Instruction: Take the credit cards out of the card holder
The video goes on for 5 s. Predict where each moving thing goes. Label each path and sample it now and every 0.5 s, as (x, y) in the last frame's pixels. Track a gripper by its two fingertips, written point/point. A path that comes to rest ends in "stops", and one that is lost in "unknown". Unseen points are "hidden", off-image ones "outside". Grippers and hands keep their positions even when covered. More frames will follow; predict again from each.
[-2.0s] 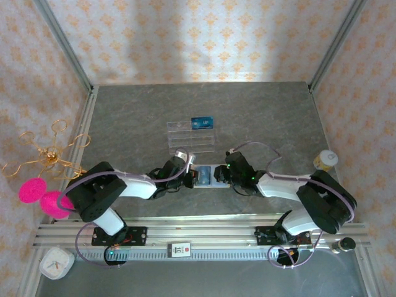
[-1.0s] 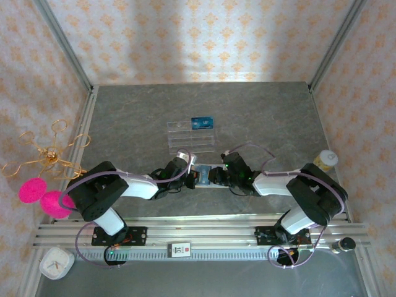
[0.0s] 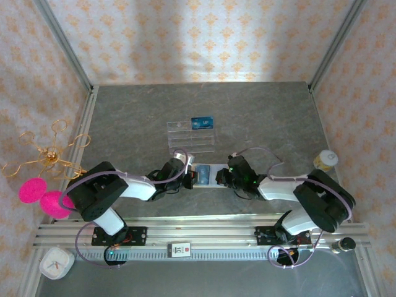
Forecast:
beige card holder with clear sleeves: (210, 176) (210, 176) (210, 176) (210, 176) (210, 176) (210, 176) (213, 176) (214, 175) (214, 175) (215, 174) (218, 174)
blue credit card: (203, 174) (203, 174) (203, 175) (202, 175) (202, 175) (202, 175) (206, 176) (207, 175) (208, 174) (208, 173) (213, 172)
robot's left gripper: (197, 174)/(197, 174) (197, 174)/(197, 174) (197, 175)/(197, 175) (193, 174)/(197, 175) (190, 173)/(193, 174) (189, 173)/(193, 174) (189, 172)/(193, 173) (203, 173)/(203, 173) stops
robot's right gripper: (217, 176)/(217, 176) (204, 174)/(210, 175) (205, 176)/(210, 177) (203, 173)/(209, 174) (202, 175)/(207, 175) (203, 176)/(208, 176) (211, 174)/(218, 176) (215, 173)/(219, 173) (213, 174)/(217, 174) (213, 173)/(213, 173) (220, 174)/(220, 174)

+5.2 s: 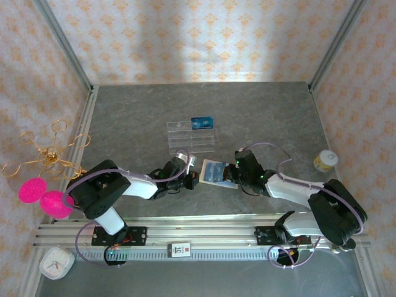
beige card holder with clear sleeves: (220, 174) (212, 176) stops
blue credit card: (216, 172) (207, 176) stops
robot's right gripper: (225, 172)/(225, 172) (213, 176)/(213, 176) (212, 176)/(214, 176) (211, 175)/(213, 175) (217, 174)/(217, 174) (220, 175)/(221, 175) (213, 175)/(217, 175) (210, 175)/(213, 175) (214, 171)/(222, 173) (217, 167)/(223, 168) (210, 173)/(213, 173)

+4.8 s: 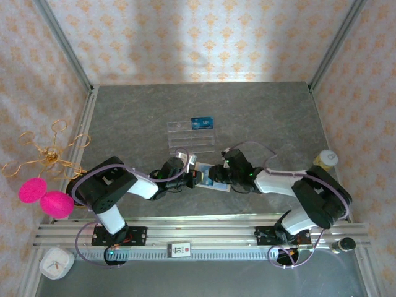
blue credit card: (208, 176) (209, 176) (208, 176) (207, 176) (207, 176) (215, 174) (217, 166) (207, 158) (205, 157) (200, 156) (195, 154)
robot's left gripper: (203, 175)/(203, 175) (203, 175)/(203, 175) (203, 175)/(203, 175) (203, 175)/(203, 175) (203, 175)/(203, 175) (202, 176)/(202, 176) (201, 165)/(204, 166) (197, 161)/(199, 163) (197, 162)/(198, 163) (191, 158)/(192, 161) (191, 158)/(191, 160)
robot's right gripper: (210, 174)/(214, 175) (212, 172)/(216, 173) (212, 173)/(213, 173) (212, 173)/(212, 173) (214, 173)/(214, 173) (221, 173)/(221, 173) (223, 162)/(223, 162) (213, 154)/(213, 154) (209, 152)/(209, 152) (209, 153)/(209, 153) (201, 149)/(201, 149)

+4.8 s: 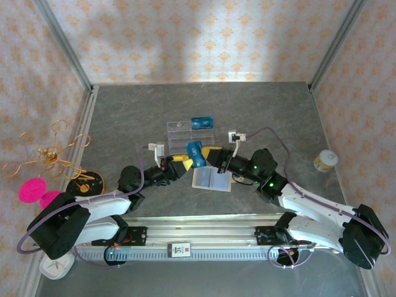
blue credit card: (196, 154) (194, 153) (209, 123) (209, 117) (203, 115) (202, 118) (202, 121) stops
robot's left gripper: (191, 158)/(192, 160) (192, 159)/(192, 159) (207, 121)/(207, 121) (204, 122)/(204, 122) (197, 115)/(197, 115) (196, 119)/(196, 119) (197, 119)/(197, 119) (197, 120)/(197, 120) (196, 113)/(197, 116) (198, 94)/(202, 101) (174, 97)/(193, 108)
robot's right gripper: (203, 150)/(203, 150) (203, 148)/(205, 147) (236, 145)/(238, 145) (238, 149)/(240, 150) (237, 152)/(240, 153) (236, 151)/(238, 152) (236, 150)/(238, 151) (236, 150)/(238, 151) (235, 150)/(238, 151) (228, 150)/(234, 152) (198, 172)/(207, 169)

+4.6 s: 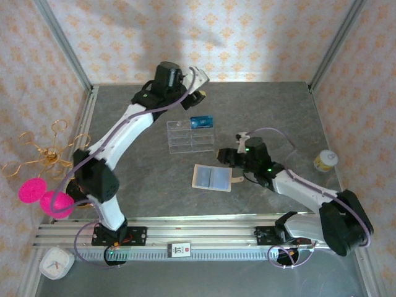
beige card holder with clear sleeves: (212, 178) (211, 180) (211, 182) stops
blue credit card: (203, 177) (203, 180) (202, 183) (199, 186) (200, 191) (200, 191) (200, 189) (200, 187) (200, 186) stops
robot's left gripper: (196, 84)/(202, 93) (171, 107)/(189, 115) (175, 136)/(183, 137) (191, 177)/(191, 177) (209, 178)/(209, 178) (215, 178)/(218, 179) (192, 188)/(195, 189) (190, 178)/(192, 178) (193, 183)/(196, 183) stops
robot's right gripper: (218, 153)/(225, 154) (196, 174)/(205, 171) (202, 173)/(202, 173) (202, 175)/(202, 175) (213, 167)/(220, 167) (223, 170)/(227, 170) (214, 178)/(214, 178) (221, 181)/(222, 181) (204, 180)/(206, 180) (205, 182)/(207, 183) (206, 180)/(210, 180)

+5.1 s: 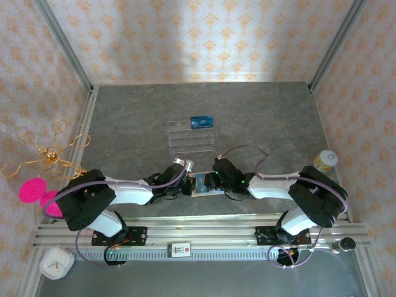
blue credit card: (202, 183) (202, 183) (202, 183) (202, 183) (202, 183) (204, 182) (207, 182) (208, 182) (208, 182) (210, 182) (214, 182)
robot's left gripper: (195, 182)/(195, 182) (194, 179)/(195, 179) (194, 182)/(194, 182) (194, 179)/(194, 179) (194, 182)/(194, 182) (194, 182)/(195, 182) (193, 180)/(193, 180) (203, 182)/(203, 182) stops
robot's right gripper: (207, 180)/(211, 180) (207, 177)/(211, 177) (205, 183)/(209, 183) (206, 180)/(210, 180) (205, 182)/(208, 182) (207, 182)/(211, 182) (211, 179)/(215, 179) (212, 179)/(215, 179) (213, 181)/(216, 182) (215, 181)/(215, 181) (221, 181)/(221, 181)

